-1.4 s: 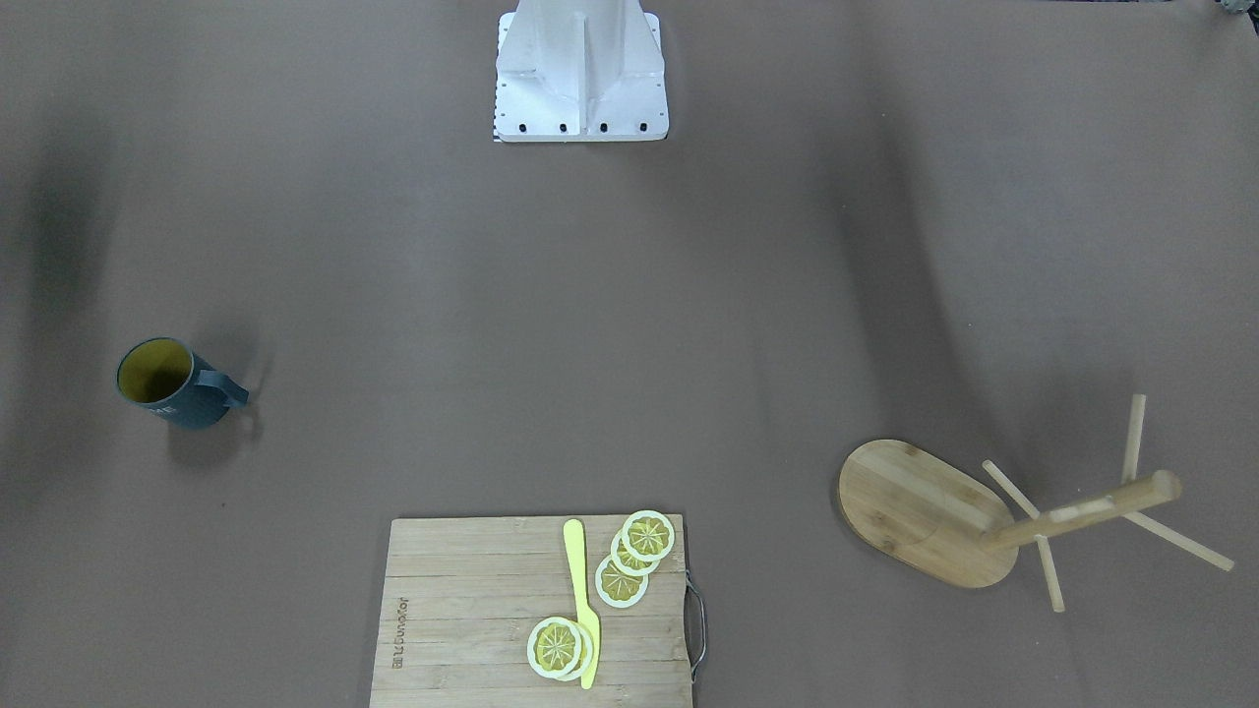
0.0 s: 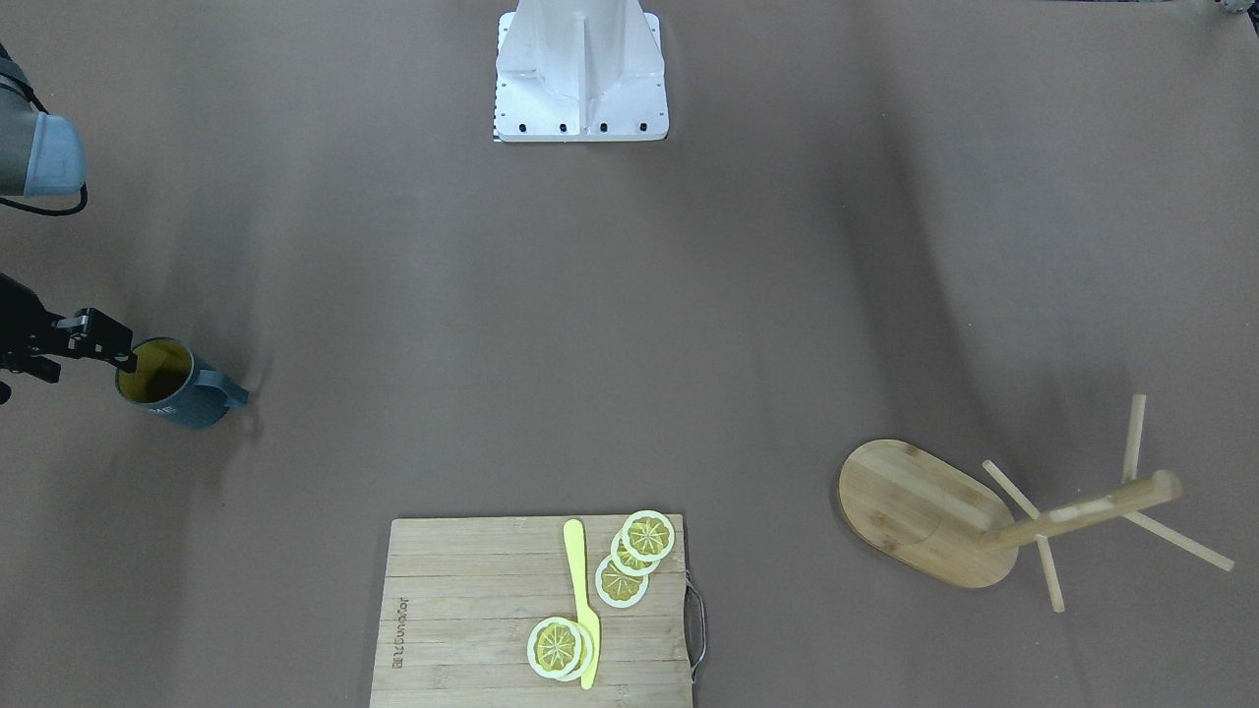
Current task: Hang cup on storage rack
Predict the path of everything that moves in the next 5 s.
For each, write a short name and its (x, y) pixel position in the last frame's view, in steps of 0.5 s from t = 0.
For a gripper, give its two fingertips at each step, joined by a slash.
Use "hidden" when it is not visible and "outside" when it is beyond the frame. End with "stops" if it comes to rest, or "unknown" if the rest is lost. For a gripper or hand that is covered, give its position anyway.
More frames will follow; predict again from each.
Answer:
blue mug with yellow interior: (181, 385) (187, 387) (199, 388) (326, 361) (428, 339) (488, 325) (549, 311) (587, 303) (597, 301) stops
robot's left gripper: outside outside outside outside/(1230, 206) (1120, 274)/(1057, 228) (902, 304)/(849, 249) (771, 306)/(728, 250) (702, 303)/(664, 250) (685, 302)/(649, 251) (668, 306)/(635, 257) (666, 331)/(633, 285)
robot's right gripper: (135, 368)/(64, 377) (148, 378)/(99, 384) (151, 396)/(147, 396) (281, 378)/(278, 380) (427, 341)/(424, 343) (499, 323)/(496, 325) (535, 322)/(533, 324) (561, 318)/(559, 320) (583, 306)/(560, 329) (554, 299)/(498, 353) (468, 308)/(409, 363)

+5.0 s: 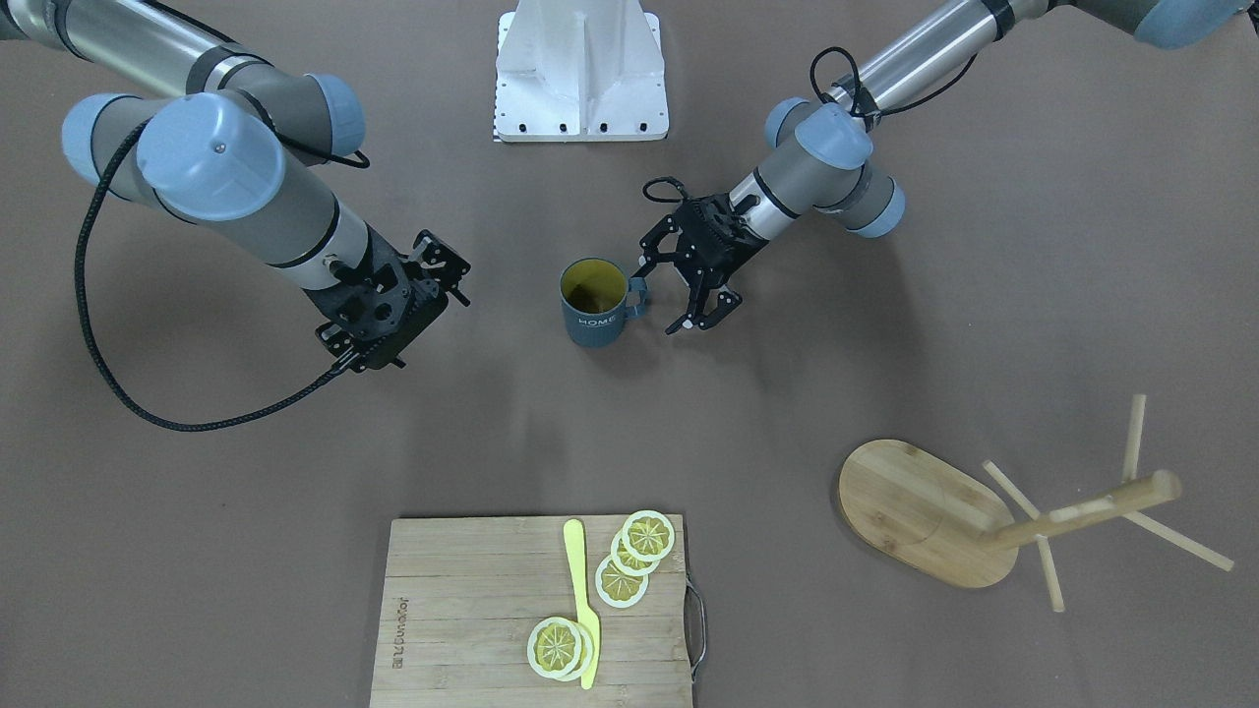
blue mug with yellow interior: (598, 303) (595, 304) (609, 306) (632, 307) (656, 308) (717, 337) (809, 389) (902, 441) (965, 479) (990, 498) (1002, 510)
robot's left gripper: (666, 332)/(633, 285) (655, 341)/(626, 300) (641, 337)/(624, 312) (635, 324)/(626, 312) (674, 311)/(663, 301) (704, 310)/(695, 304) (791, 360)/(790, 361) (856, 400)/(865, 406) (896, 429)/(913, 437) (910, 447)/(930, 456) (918, 460)/(939, 469)
robot's right gripper: (466, 308)/(406, 364) (420, 312)/(359, 370) (397, 314)/(335, 372) (386, 314)/(321, 372) (289, 323)/(217, 376) (168, 332)/(88, 374) (4, 333)/outside outside stops

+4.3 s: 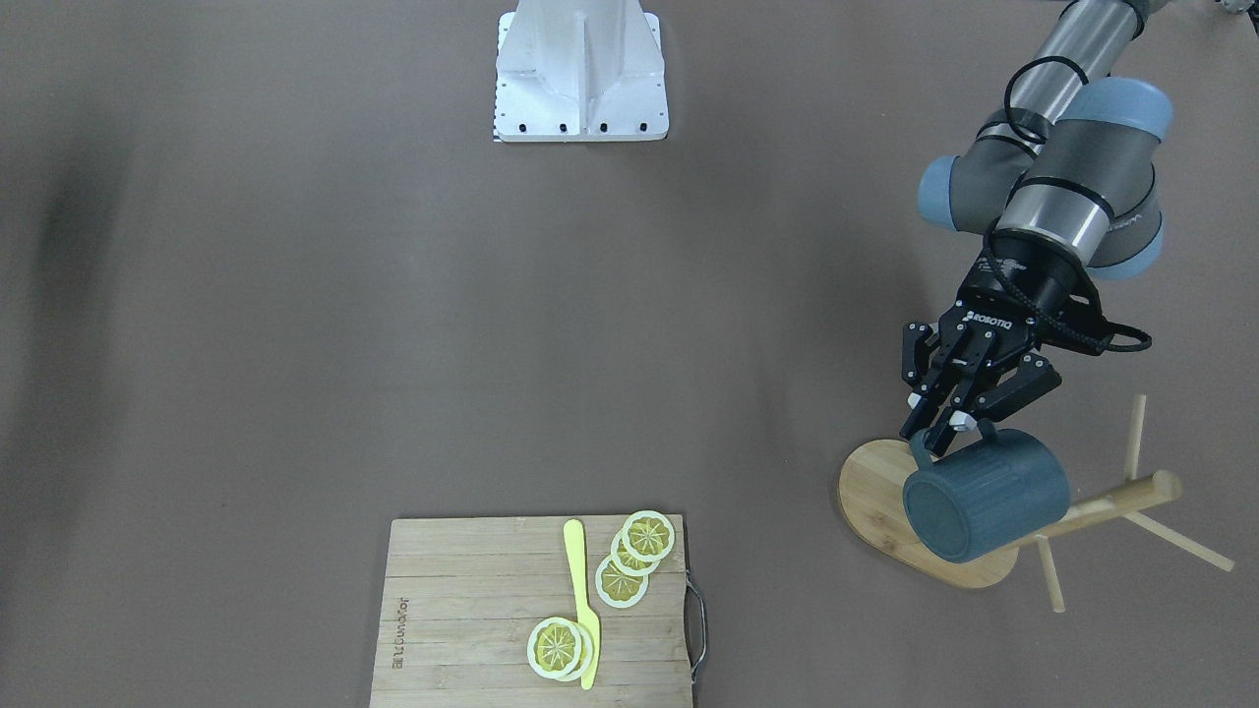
blue mug with yellow interior: (986, 494) (997, 505) (1011, 515) (1027, 522) (1043, 528) (1051, 531) (1050, 531) stops
robot's left gripper: (910, 442)/(930, 451) (910, 455)/(930, 464) (940, 466)/(962, 475) (975, 461)/(997, 470) (975, 455)/(1002, 466) (961, 404)/(1056, 440) (1073, 327)/(1167, 347) (1161, 311)/(1191, 300) outside outside outside

